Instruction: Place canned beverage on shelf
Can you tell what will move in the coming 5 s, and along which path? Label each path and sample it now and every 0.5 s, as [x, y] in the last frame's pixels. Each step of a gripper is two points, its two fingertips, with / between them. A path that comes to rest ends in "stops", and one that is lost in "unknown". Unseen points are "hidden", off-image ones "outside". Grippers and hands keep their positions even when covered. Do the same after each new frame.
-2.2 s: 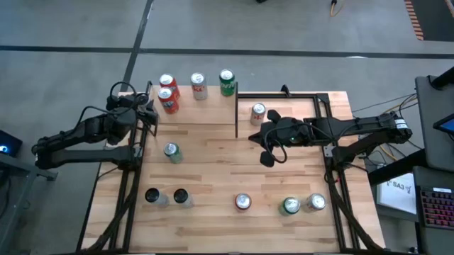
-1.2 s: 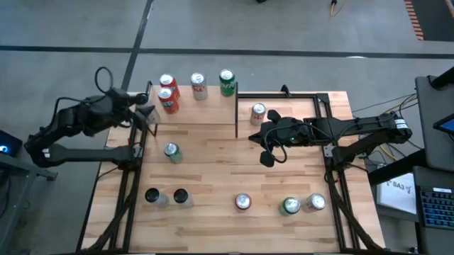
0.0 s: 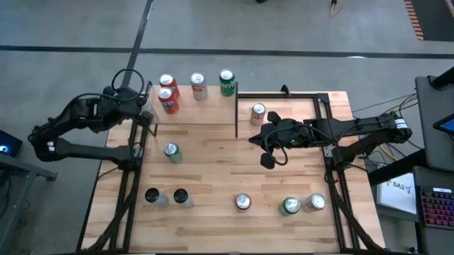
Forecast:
robot's left gripper: [144, 100]/[144, 100] [147, 108]/[147, 108] [147, 118]/[147, 118] [150, 115]/[150, 115] [148, 113]/[148, 113] [150, 113]/[150, 113] [161, 110]/[161, 110] [144, 83]/[144, 83] [135, 111]/[135, 111] [137, 116]/[137, 116] [139, 114]/[139, 114]

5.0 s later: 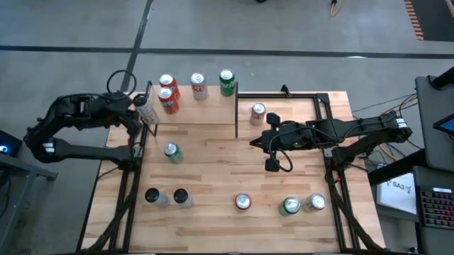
robot's left gripper: [139, 114]/[139, 114] [139, 112]/[139, 112] [136, 107]/[136, 107] [139, 111]/[139, 111] [139, 107]/[139, 107] [137, 103]/[137, 103] [142, 112]/[142, 112] [138, 105]/[138, 105] [144, 103]/[144, 103] [143, 92]/[143, 92] [146, 89]/[146, 89]

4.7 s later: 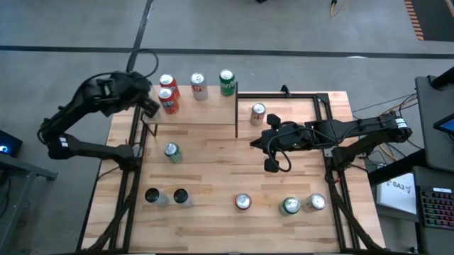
robot's left gripper: [146, 91]/[146, 91] [147, 89]/[147, 89] [145, 91]/[145, 91] [146, 92]/[146, 92] [148, 95]/[148, 95] [147, 97]/[147, 97] [147, 98]/[147, 98] [159, 96]/[159, 96] [187, 113]/[187, 113] [184, 130]/[184, 130] [170, 124]/[170, 124]
robot's right gripper: [250, 145]/[250, 145] [250, 145]/[250, 145] [250, 145]/[250, 145] [250, 145]/[250, 145] [250, 145]/[250, 145] [250, 145]/[250, 145] [250, 145]/[250, 145] [247, 144]/[247, 144] [244, 148]/[244, 148] [244, 148]/[244, 148] [245, 126]/[245, 126]

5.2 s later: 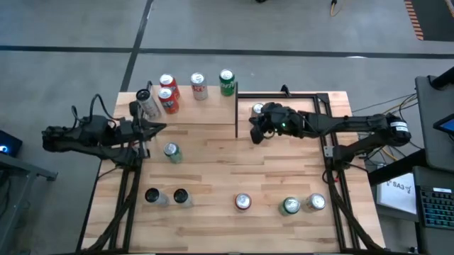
robot's left gripper: [167, 125]/[167, 125] [153, 118]/[153, 118] stops
robot's right gripper: [249, 119]/[249, 119] [258, 108]/[258, 108] [260, 107]/[260, 107] [260, 108]/[260, 108] [254, 100]/[254, 100] [254, 99]/[255, 99] [248, 103]/[258, 99] [246, 104]/[260, 99] [247, 106]/[261, 101] [248, 109]/[261, 105] [251, 108]/[265, 104]

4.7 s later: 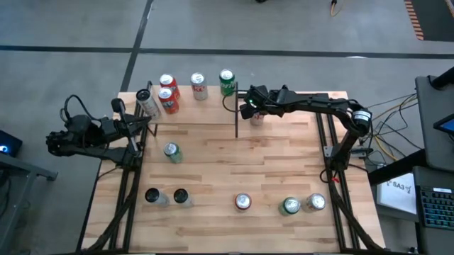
silver Diet Coke can: [258, 114] [258, 114] [258, 114] [258, 114] hidden hidden [249, 100] hidden hidden hidden hidden
robot's right gripper: [248, 108]/[262, 104] [252, 108]/[266, 104] [252, 109]/[266, 105] [250, 112]/[264, 109] [252, 114]/[263, 112] [253, 108]/[264, 106] [243, 99]/[254, 94] [219, 114]/[230, 105] [216, 116]/[226, 107] stops

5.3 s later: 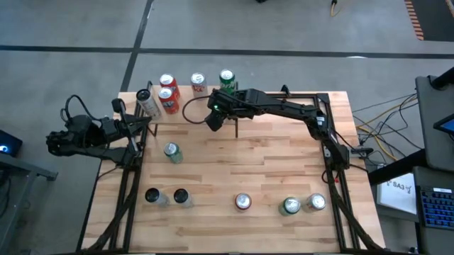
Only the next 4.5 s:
silver Diet Coke can: hidden [219, 110] [219, 110] [219, 110] [219, 110] [219, 110] [219, 110] [219, 110] [214, 110] [209, 110]
robot's right gripper: [215, 115]/[226, 106] [213, 112]/[226, 102] [213, 107]/[226, 97] [221, 107]/[230, 95] [229, 116]/[230, 113] [228, 118]/[228, 118] [231, 116]/[231, 116] [229, 109]/[229, 109] [224, 109]/[224, 109] [217, 110]/[217, 110]

